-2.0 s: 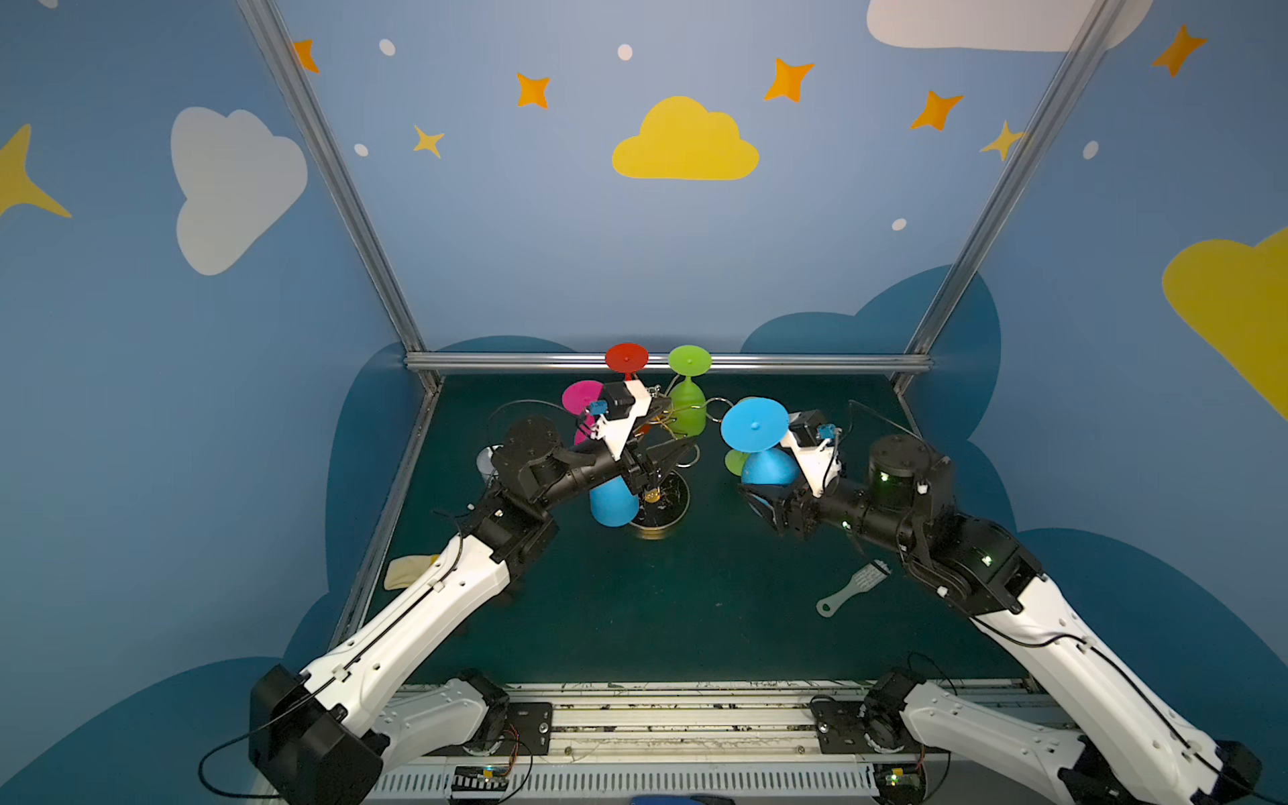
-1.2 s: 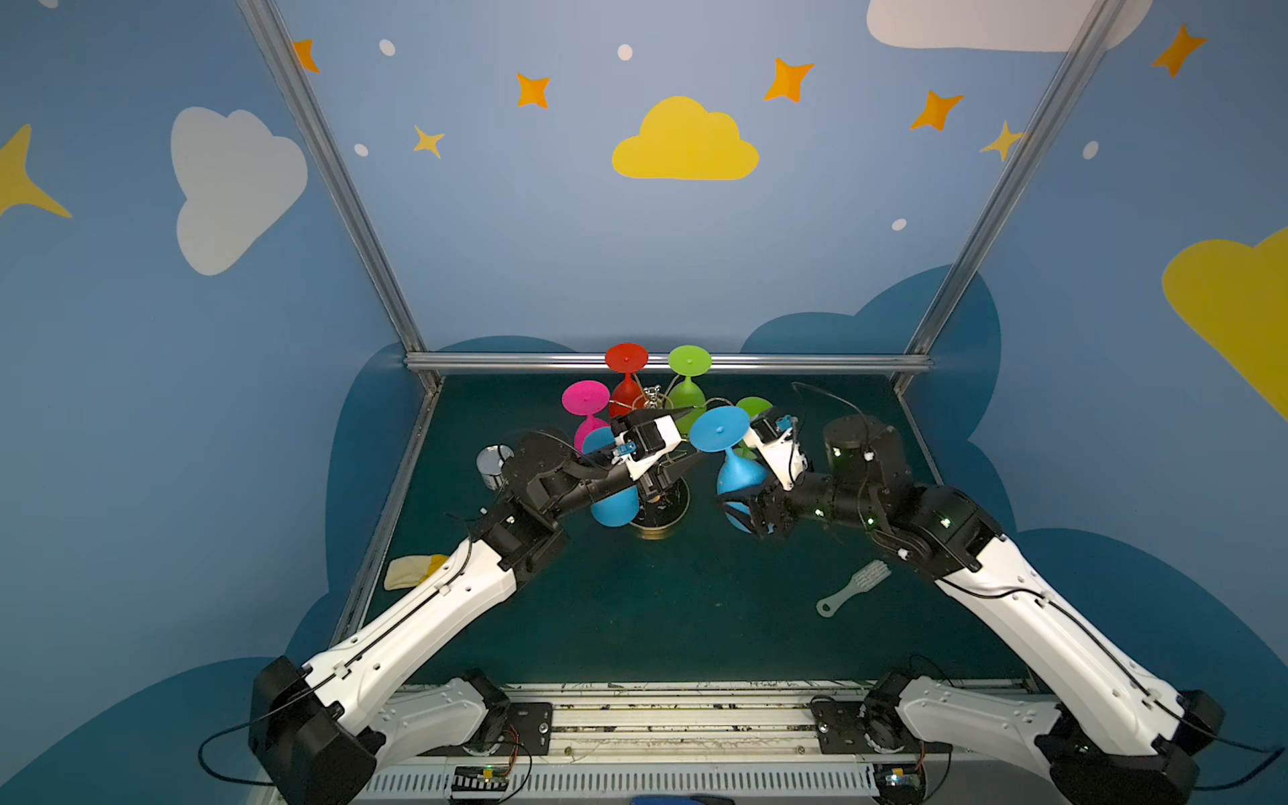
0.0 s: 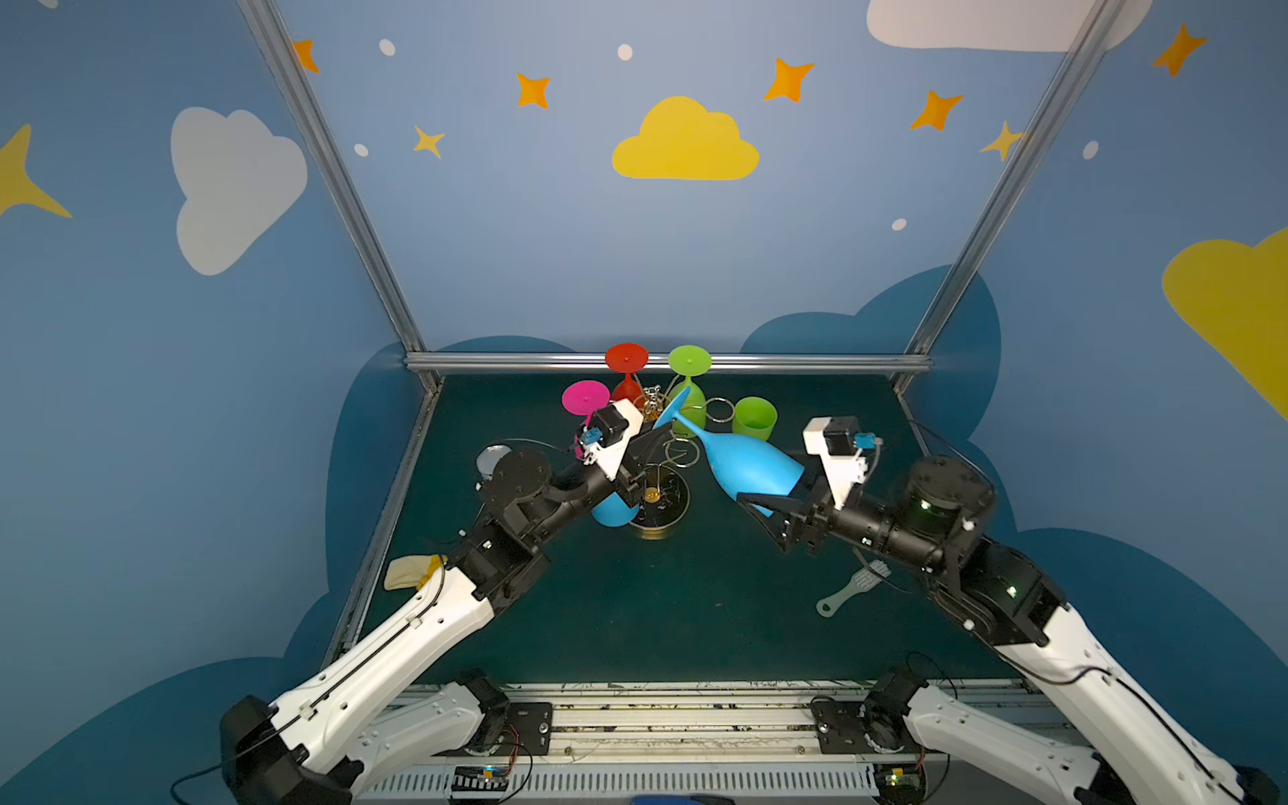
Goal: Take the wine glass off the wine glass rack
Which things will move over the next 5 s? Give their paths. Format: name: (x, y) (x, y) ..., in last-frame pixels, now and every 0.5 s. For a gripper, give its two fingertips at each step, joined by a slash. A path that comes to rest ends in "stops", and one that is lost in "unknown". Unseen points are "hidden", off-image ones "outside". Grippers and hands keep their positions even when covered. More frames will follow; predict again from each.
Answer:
blue plastic wine glass: (739, 459) (716, 444) (713, 452) (712, 460) (758, 461) (809, 493) (800, 495) (802, 466) (802, 444) stops
robot's left gripper: (665, 419)/(667, 422) (638, 422)/(638, 422) (639, 431)/(639, 431) (642, 440)/(642, 440) (605, 419)/(648, 449) (514, 414)/(580, 434) (476, 421)/(544, 431) (463, 432)/(529, 438) stops
robot's right gripper: (741, 493)/(768, 456) (785, 491)/(816, 454) (758, 472)/(786, 441) (747, 459)/(752, 454) (781, 453)/(781, 452) (845, 491)/(845, 491) (822, 499)/(822, 499) (830, 459)/(830, 459) (821, 436)/(821, 436) (811, 439)/(820, 438) (807, 426)/(837, 425)

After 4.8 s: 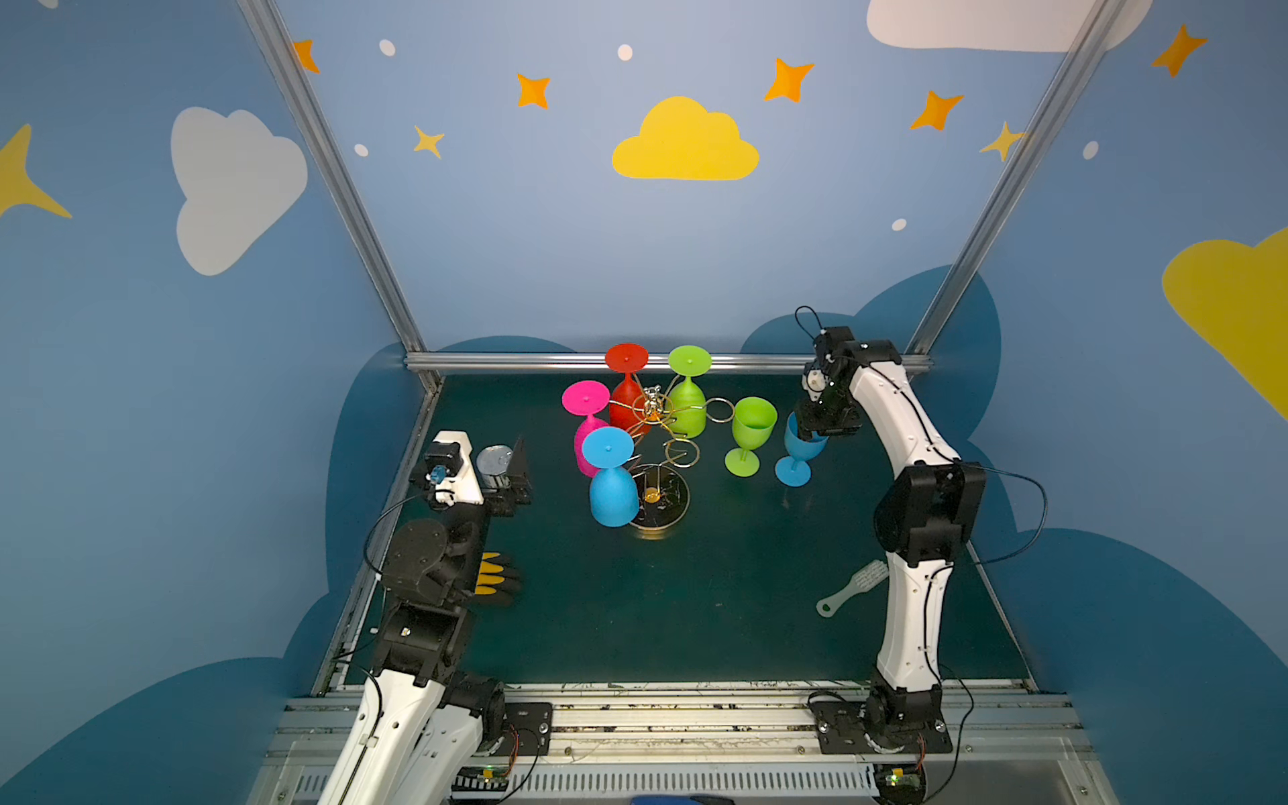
robot's left gripper: (456, 436)/(520, 438) (454, 436)/(518, 438) (463, 450)/(516, 441) (521, 462)/(541, 453) (568, 460)/(577, 453) (590, 458)/(601, 451) (593, 458)/(602, 453) (592, 455)/(598, 452) (592, 451)/(594, 450) (588, 446)/(588, 446) (589, 441)/(589, 440)
robot's right gripper: (801, 438)/(827, 436) (823, 409)/(855, 411) (828, 434)/(863, 436) (818, 462)/(851, 461) (811, 469)/(842, 468) stops

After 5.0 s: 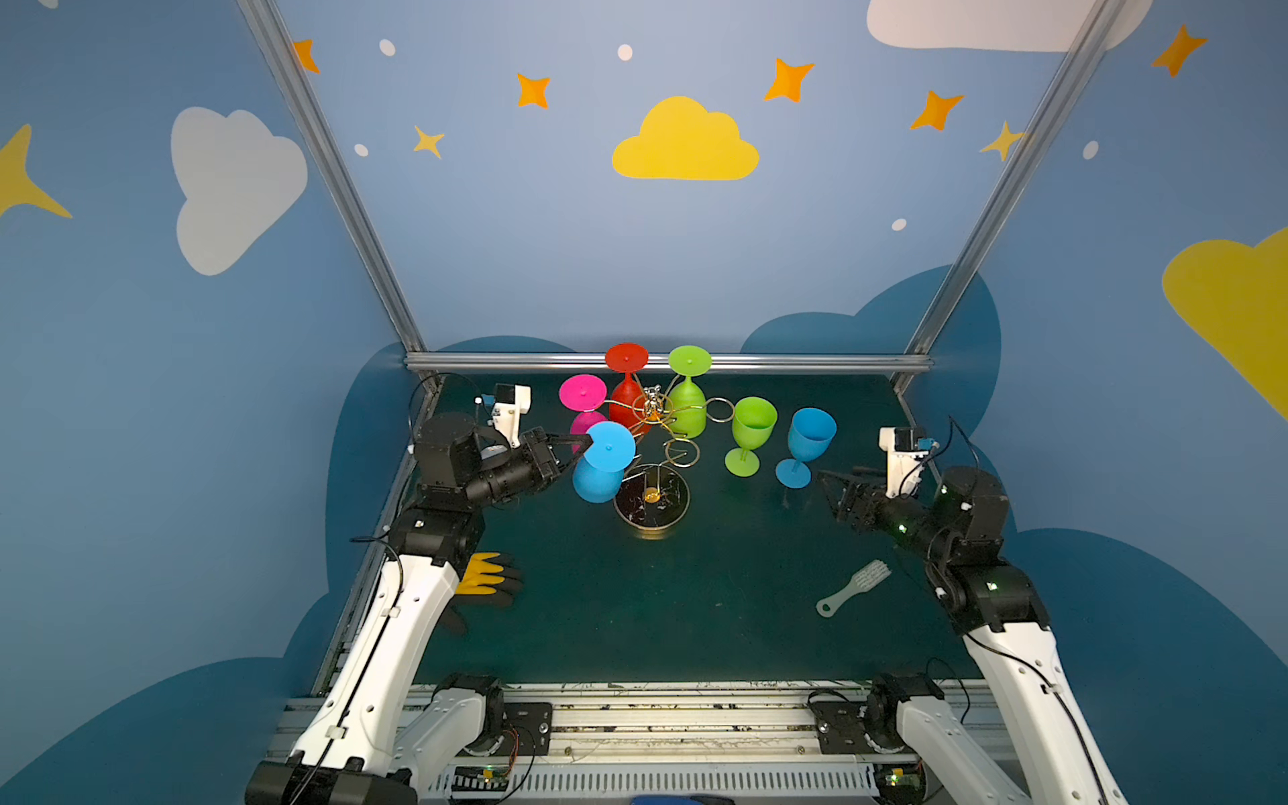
blue plastic wine glass: (604, 461) (604, 458) (603, 454) (602, 449) (601, 444) (600, 439) (594, 435) (578, 442) (527, 445) (510, 410) (545, 376)
robot's left gripper: (589, 440)/(589, 440) (590, 433)/(590, 433) (597, 428)/(597, 428) (596, 419)/(596, 419) (599, 420)/(599, 420) (595, 417)/(595, 417) (592, 411)/(592, 411) (574, 420)/(574, 420) (502, 441)/(502, 441) (473, 393)/(473, 393) (493, 348)/(493, 348)
robot's right gripper: (819, 474)/(851, 470) (820, 474)/(852, 471) (820, 474)/(852, 471) (820, 474)/(851, 471) (821, 473)/(853, 469) (822, 473)/(854, 469) (823, 472)/(855, 468) (825, 472)/(857, 468) (828, 469)/(860, 463) (819, 463)/(849, 454) (778, 468)/(799, 441)

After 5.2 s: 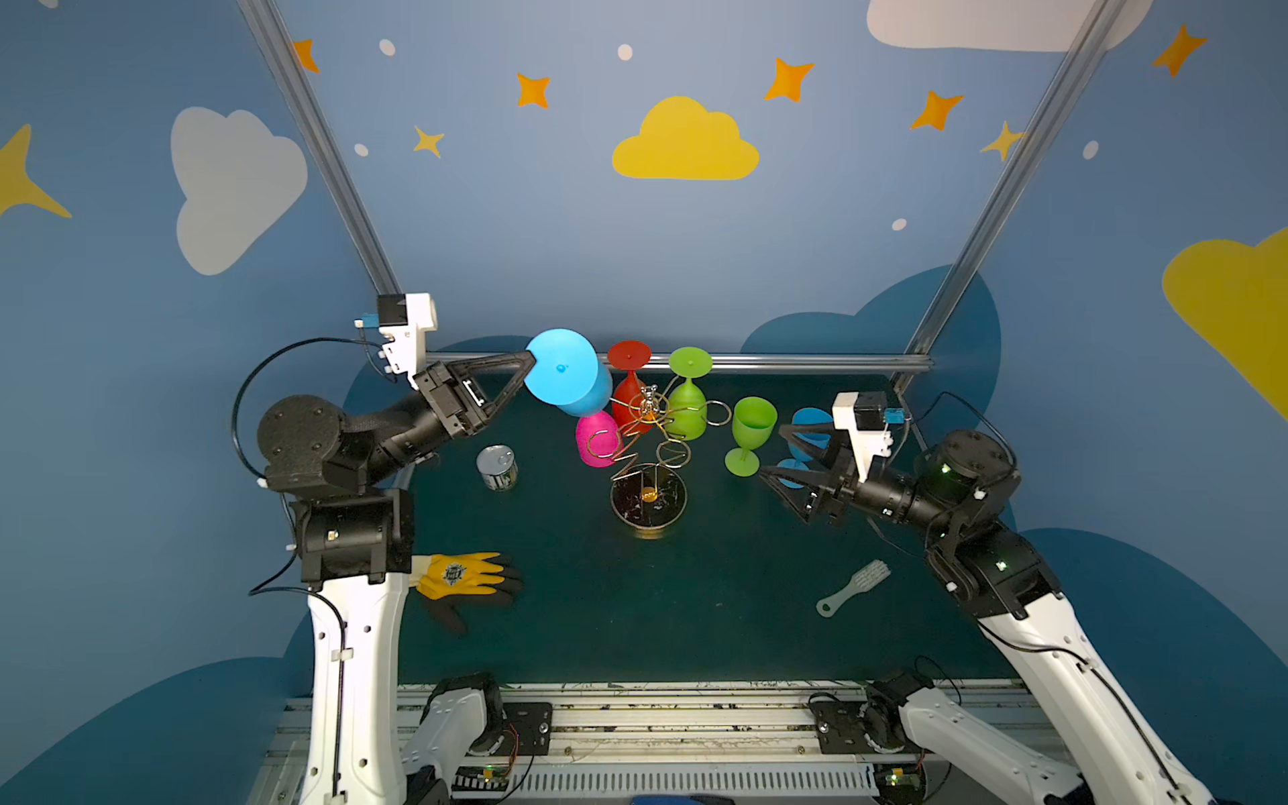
blue plastic wine glass: (570, 374) (631, 402) (663, 415) (671, 415) (678, 417) (690, 420) (729, 429) (732, 432) (718, 435) (713, 441) (710, 446)
robot's left gripper: (529, 357)/(529, 357) (603, 375)/(603, 375) (629, 382)/(629, 382) (639, 384)/(639, 384) (640, 383)/(640, 383) (642, 380)/(642, 376) (630, 371)/(639, 374) (638, 385)/(658, 418) (658, 385)/(676, 420) (665, 383)/(681, 414) (678, 401)/(678, 401)
robot's right gripper: (761, 469)/(779, 432) (722, 474)/(740, 426) (691, 454)/(713, 399) (657, 450)/(675, 399) (655, 449)/(671, 405) (675, 451)/(695, 411) (712, 457)/(739, 425) (716, 459)/(744, 430) (700, 461)/(727, 434) (694, 473)/(719, 446) (691, 475)/(715, 450)

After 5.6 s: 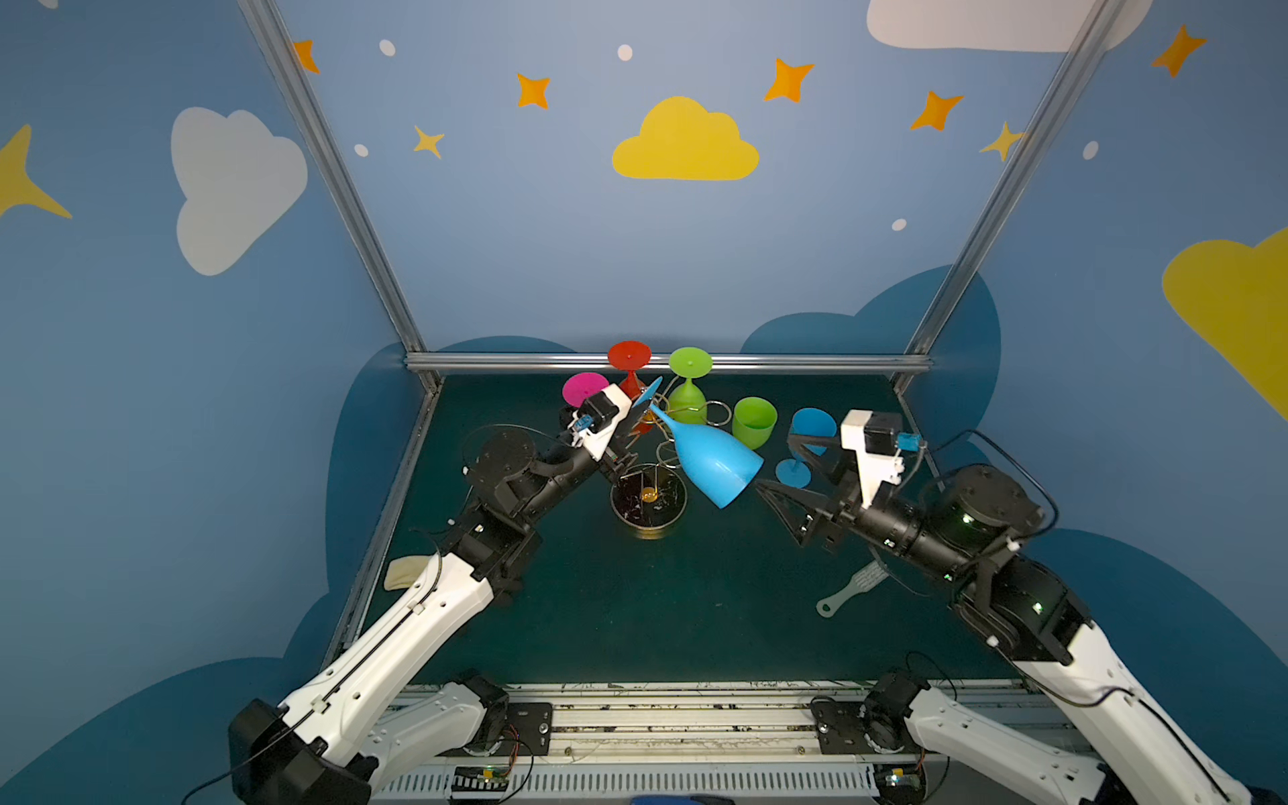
blue plastic wine glass: (706, 453) (710, 455) (718, 462) (765, 474) (833, 511) (823, 531) (845, 497) (853, 474) (851, 458) stops
robot's left gripper: (646, 399)/(646, 399) (644, 401)/(644, 401) (653, 410)/(653, 410) (625, 392)/(661, 427) (488, 405)/(543, 412) (447, 415)/(497, 408) (437, 416)/(488, 406) stops
robot's right gripper: (759, 478)/(788, 439) (772, 485)/(797, 458) (734, 463)/(739, 458) (779, 457)/(780, 457) (862, 522)/(862, 522) (849, 531)/(849, 531) (879, 509)/(880, 509) (879, 473)/(880, 473) (877, 459)/(877, 459) (867, 458)/(868, 458) (863, 452)/(877, 453)

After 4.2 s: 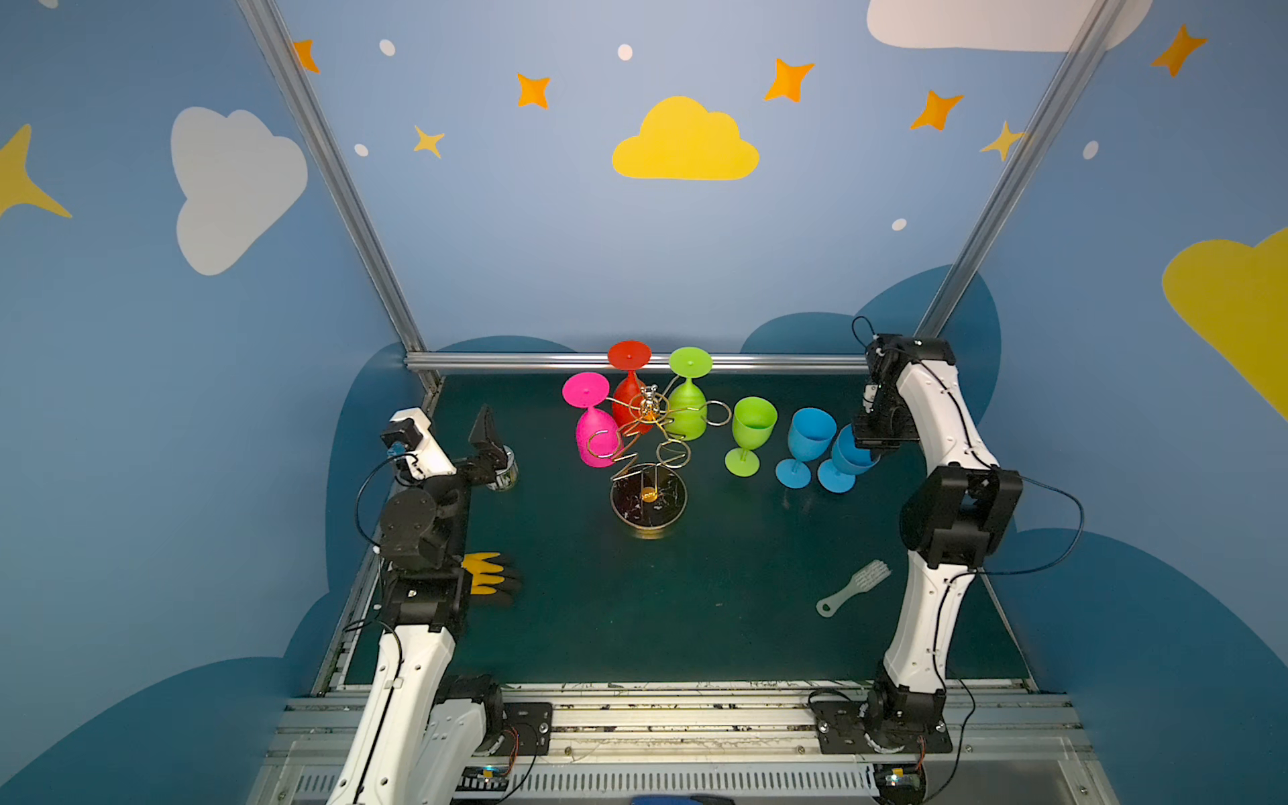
pink plastic wine glass: (594, 421) (594, 421) (594, 421) (594, 421) (594, 421) (594, 421) (594, 421) (594, 421) (590, 417) (581, 414) (574, 402)
robot's left gripper: (432, 418)/(484, 408) (430, 419)/(482, 408) (428, 420)/(480, 408) (450, 419)/(496, 408) (509, 404)/(533, 395) (553, 406)/(565, 396) (568, 402)/(581, 392) (571, 400)/(579, 393) (571, 393)/(575, 391) (567, 390)/(569, 388) (568, 382)/(568, 382)
robot's right gripper: (874, 458)/(874, 458) (863, 455)/(871, 456) (868, 431)/(887, 434) (852, 446)/(878, 450) (826, 475)/(853, 472) (808, 486)/(832, 481) stops

